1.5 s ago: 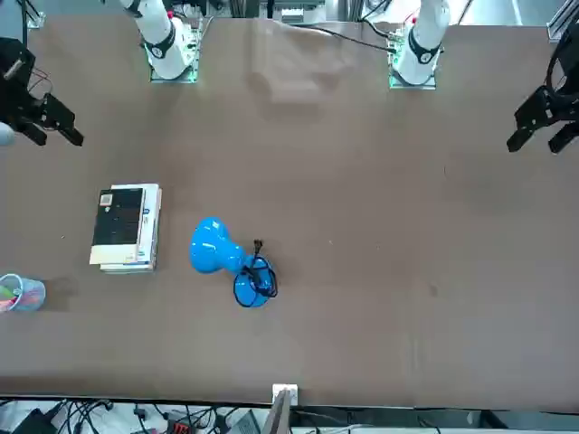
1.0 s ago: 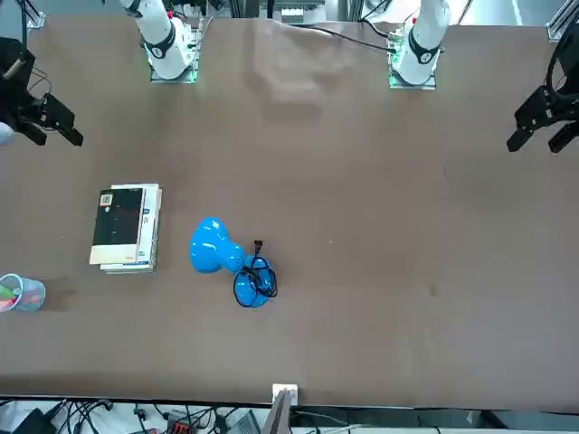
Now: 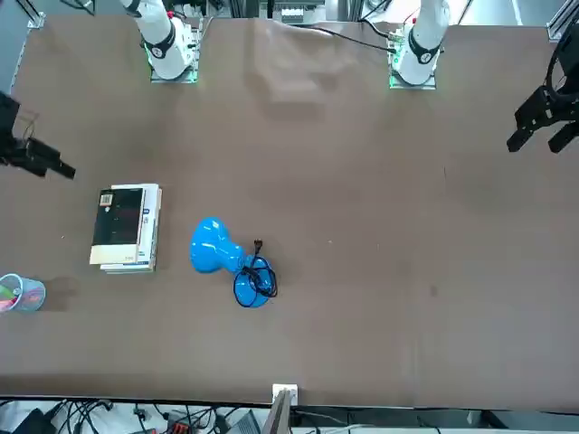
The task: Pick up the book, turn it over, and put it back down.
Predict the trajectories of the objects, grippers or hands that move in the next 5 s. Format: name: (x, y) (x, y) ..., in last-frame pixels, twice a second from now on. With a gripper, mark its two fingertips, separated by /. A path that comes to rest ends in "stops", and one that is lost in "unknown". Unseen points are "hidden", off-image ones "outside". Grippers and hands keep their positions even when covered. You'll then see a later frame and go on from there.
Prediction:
left gripper: (72, 176)/(43, 175) (61, 197)/(43, 199) (49, 217)/(42, 223) (66, 220)/(61, 225) (84, 222)/(80, 226) (95, 222)/(91, 227) (97, 222)/(93, 228) (97, 223)/(94, 229) (98, 224)/(95, 230) stops

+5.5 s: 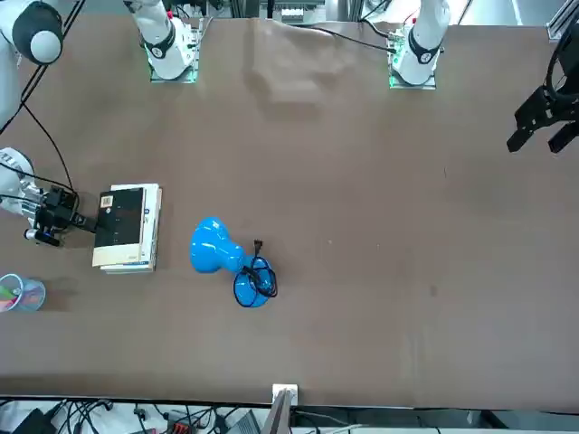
dark book with cream band: (119, 227) (119, 226) (119, 225) (118, 224) (107, 222) (87, 211) (68, 201) (55, 193) (56, 191) (67, 200) (81, 212)
left gripper: (104, 228)/(100, 232) (103, 226)/(100, 231) (100, 223)/(99, 228) (100, 222)/(98, 227) (87, 220)/(85, 223) (68, 210)/(66, 214) (48, 200)/(46, 204) (35, 194)/(33, 198) (47, 192)/(45, 195) (68, 200)/(64, 201) (88, 211)/(84, 210)

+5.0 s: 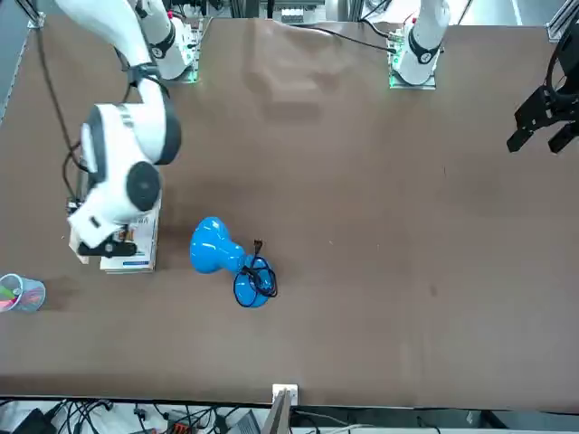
dark book with cream band: (81, 212) (91, 216) (107, 216) (111, 219) (112, 224) (117, 226) (121, 225) stops
left gripper: (88, 211)/(84, 210) (96, 214)/(93, 213) (113, 215)/(110, 213) (120, 219)/(117, 217) (123, 225)/(120, 222) (127, 226)/(124, 223) (130, 225)/(128, 221) (131, 224)/(128, 220) (132, 224)/(129, 220) (133, 225)/(130, 221) (136, 227)/(131, 221)

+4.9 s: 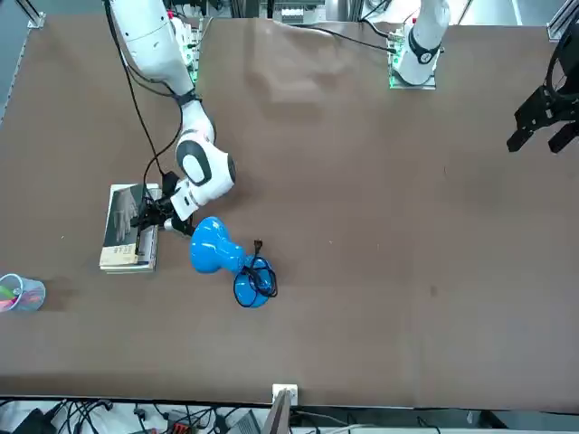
left gripper: (134, 226)/(131, 222) (141, 231)/(128, 220) (146, 231)/(127, 218) (146, 232)/(126, 219) (147, 233)/(125, 221) (147, 233)/(124, 222) (145, 232)/(123, 220) (144, 230)/(122, 219) (145, 229)/(122, 218) (150, 225)/(126, 214) (155, 215)/(129, 206)

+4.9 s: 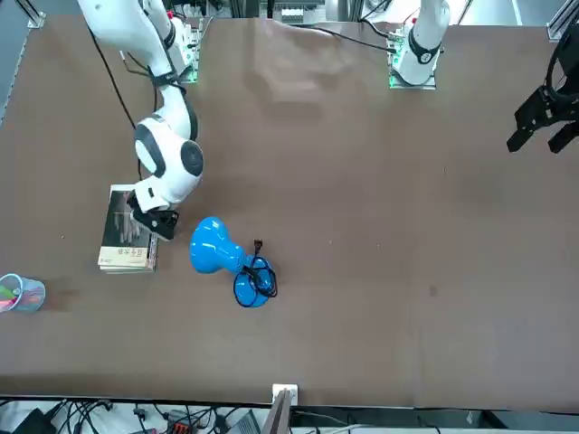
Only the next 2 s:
left gripper: (154, 217)/(128, 206) (157, 211)/(129, 204) (143, 201)/(114, 198) (119, 194)/(83, 196) (105, 172)/(69, 174)

